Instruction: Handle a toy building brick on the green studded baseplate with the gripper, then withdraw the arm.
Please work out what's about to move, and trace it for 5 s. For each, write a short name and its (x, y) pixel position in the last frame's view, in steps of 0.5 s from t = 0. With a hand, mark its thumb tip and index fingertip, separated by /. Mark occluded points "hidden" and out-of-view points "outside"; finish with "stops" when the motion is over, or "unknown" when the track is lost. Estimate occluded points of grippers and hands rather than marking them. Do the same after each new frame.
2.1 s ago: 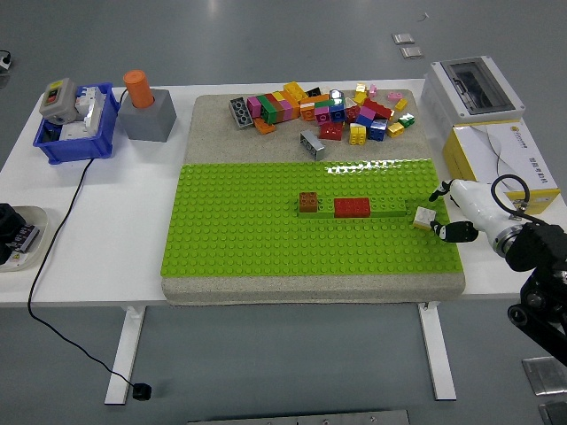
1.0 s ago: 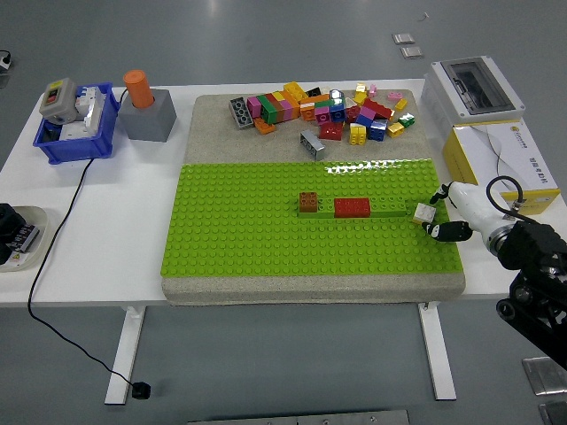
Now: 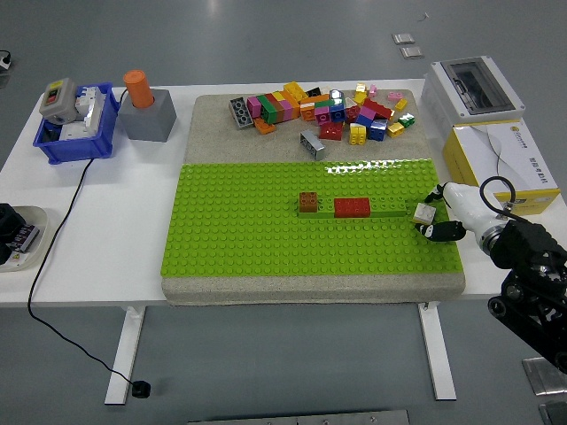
white toy brick: (424, 214) (424, 214) (424, 214) (424, 215) (425, 216) (427, 210) (428, 196) (426, 186) (424, 191) stops
white and black robot hand: (416, 226)/(425, 202) (415, 226)/(425, 202) (415, 227)/(426, 204) (416, 227)/(428, 206) (419, 225)/(430, 207) (421, 220)/(432, 201) (424, 207)/(433, 186) (422, 196)/(429, 175) (421, 203)/(427, 181) (426, 203)/(429, 181) (431, 196)/(425, 173)

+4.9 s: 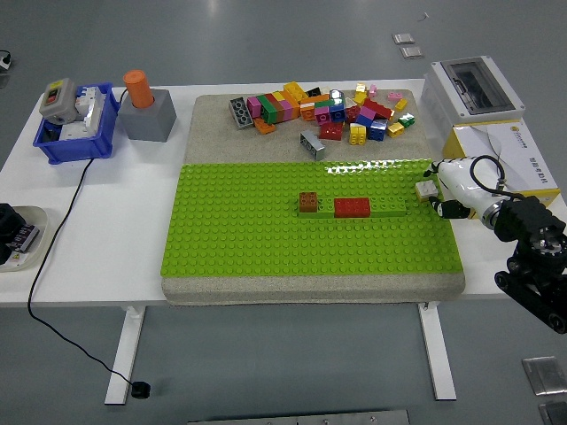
white toy brick: (426, 191) (426, 191) (426, 191) (426, 191) (426, 191) (426, 191) (426, 191) (427, 193) (427, 187) (405, 172) (349, 185)
white and black robot hand: (431, 198)/(424, 175) (433, 189)/(429, 166) (438, 186)/(438, 159) (438, 191)/(439, 163) (433, 201)/(431, 172) (429, 203)/(425, 174) (428, 203)/(426, 176) (427, 203)/(426, 182) (426, 196)/(426, 176) (405, 183)/(405, 162) (350, 195)/(348, 174)

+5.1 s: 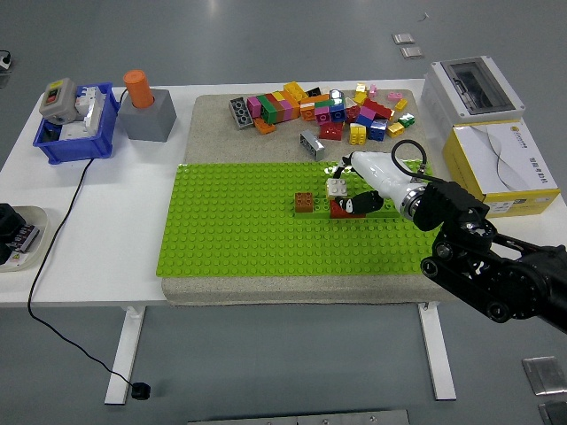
white toy brick: (336, 189) (331, 194) (328, 199) (324, 201) stops
white and black robot hand: (338, 198)/(335, 178) (333, 205)/(331, 184) (328, 208)/(328, 187) (323, 211)/(324, 189) (322, 212)/(323, 191) (322, 210)/(323, 189) (321, 212)/(322, 191) (322, 209)/(319, 184) (321, 206)/(317, 182) (325, 200)/(319, 173) (319, 208)/(319, 186)

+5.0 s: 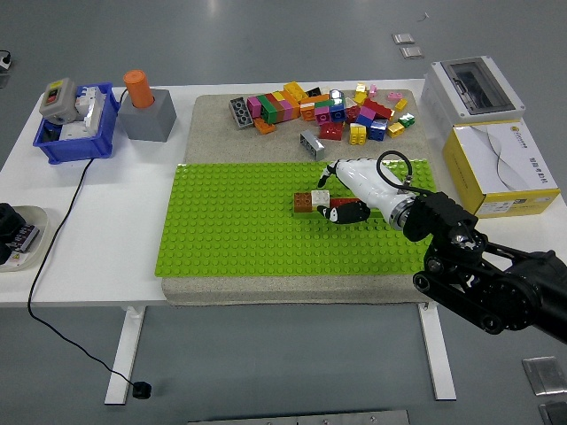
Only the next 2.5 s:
white and black robot hand: (319, 208)/(319, 186) (318, 217)/(319, 196) (317, 219)/(319, 200) (317, 219)/(319, 202) (330, 172)/(334, 156) (381, 141)/(385, 126)

